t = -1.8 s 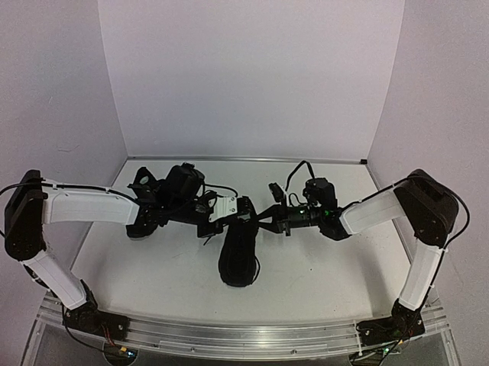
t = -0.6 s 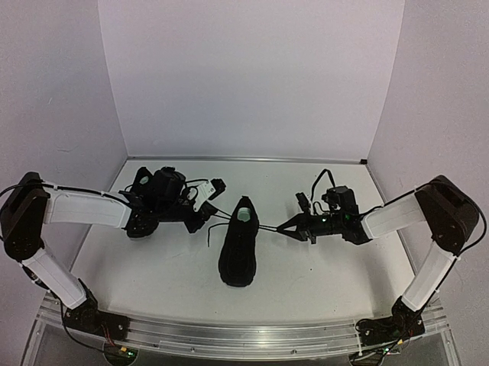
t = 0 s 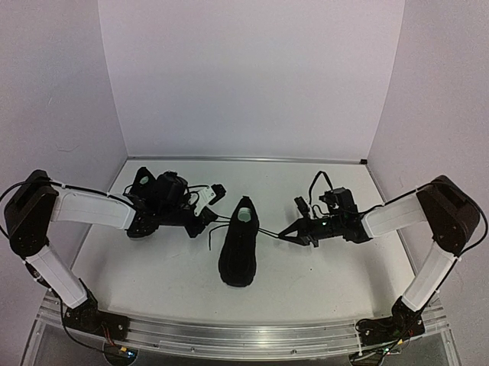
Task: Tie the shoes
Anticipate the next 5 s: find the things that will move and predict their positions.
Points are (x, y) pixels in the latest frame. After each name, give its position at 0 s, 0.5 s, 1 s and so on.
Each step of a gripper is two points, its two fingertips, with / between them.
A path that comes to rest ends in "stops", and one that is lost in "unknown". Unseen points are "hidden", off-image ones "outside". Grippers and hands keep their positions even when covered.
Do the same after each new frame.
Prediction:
left gripper: (218, 216)/(216, 219) (216, 214)/(214, 217) (216, 214)/(214, 217) (216, 214)/(215, 217) (216, 214)/(214, 217) (214, 212)/(213, 215) (214, 214)/(213, 217) (215, 216)/(214, 219) (214, 213)/(214, 217) (207, 225)/(206, 228) (211, 242)/(210, 245)
right gripper: (278, 235)/(278, 237) (282, 231)/(282, 235) (269, 230)/(270, 235) (256, 228)/(259, 236) (257, 231)/(258, 236) (268, 236)/(268, 239) (278, 230)/(279, 232) (281, 229)/(282, 232) (268, 226)/(272, 232) (278, 220)/(287, 229) (278, 224)/(286, 231)

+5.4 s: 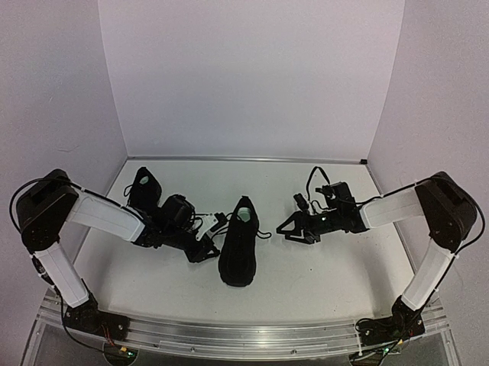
black shoe: (239, 244) (249, 243) stops
black shoelace: (238, 230) (245, 228) (245, 228) (245, 228) (245, 228) (244, 228) (244, 227) (244, 228) (245, 228) (245, 223) (245, 223)
left gripper: (220, 251)/(219, 254) (233, 251)/(232, 255) (215, 217)/(214, 221) (236, 210)/(234, 213) (240, 218)/(239, 221) (237, 212)/(235, 215) (233, 208)/(232, 211) (239, 220)/(238, 223) (241, 218)/(240, 221) (236, 200)/(234, 204) (228, 200)/(227, 203)
right gripper: (276, 230)/(285, 238) (276, 230)/(284, 238) (271, 232)/(280, 239) (263, 239)/(270, 246) stops

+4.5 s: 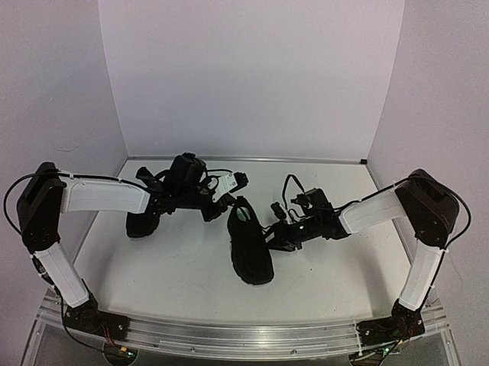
left gripper: (236, 201)/(235, 204) (229, 200)/(228, 203) (223, 215)/(223, 218) (229, 234)/(228, 238) (236, 239)/(235, 242) (237, 239)/(236, 242) (231, 241)/(230, 243) (221, 249)/(220, 252) (215, 240)/(214, 243) (219, 211)/(218, 215) (222, 194)/(222, 198)
right gripper: (262, 239)/(268, 247) (262, 239)/(268, 247) (267, 233)/(275, 239) (269, 233)/(278, 238) (269, 236)/(277, 241) (269, 233)/(278, 238) (264, 236)/(273, 242) (262, 240)/(270, 247) (260, 241)/(268, 249) (263, 230)/(270, 239) (262, 224)/(267, 233)

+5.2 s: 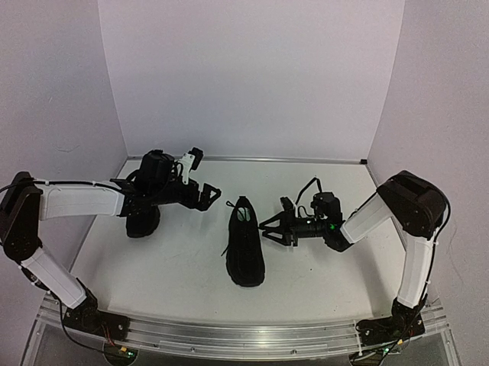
left gripper: (221, 191)/(221, 194) (224, 189)/(224, 193) (228, 191)/(228, 194) (231, 191)/(231, 194) (235, 192)/(235, 195) (237, 196)/(237, 199) (250, 197)/(249, 201) (249, 203)/(248, 206) (246, 205)/(244, 208) (243, 207)/(241, 209) (240, 207)/(238, 209)
right gripper: (258, 226)/(262, 234) (258, 226)/(261, 235) (259, 222)/(259, 225) (261, 220)/(261, 223) (261, 220)/(261, 223) (260, 220)/(260, 223) (260, 220)/(260, 223) (260, 220)/(260, 223) (261, 223)/(261, 226) (264, 226)/(264, 229) (267, 229)/(267, 232)

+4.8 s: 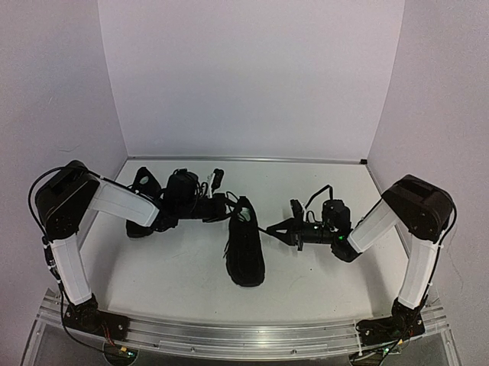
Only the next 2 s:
left gripper: (241, 207)/(239, 210) (238, 206)/(237, 208) (236, 207)/(235, 210) (239, 205)/(238, 209) (196, 190)/(195, 193)
right gripper: (266, 229)/(266, 232) (269, 230)/(269, 233) (270, 230)/(270, 233) (266, 221)/(270, 230) (289, 206)/(304, 216)

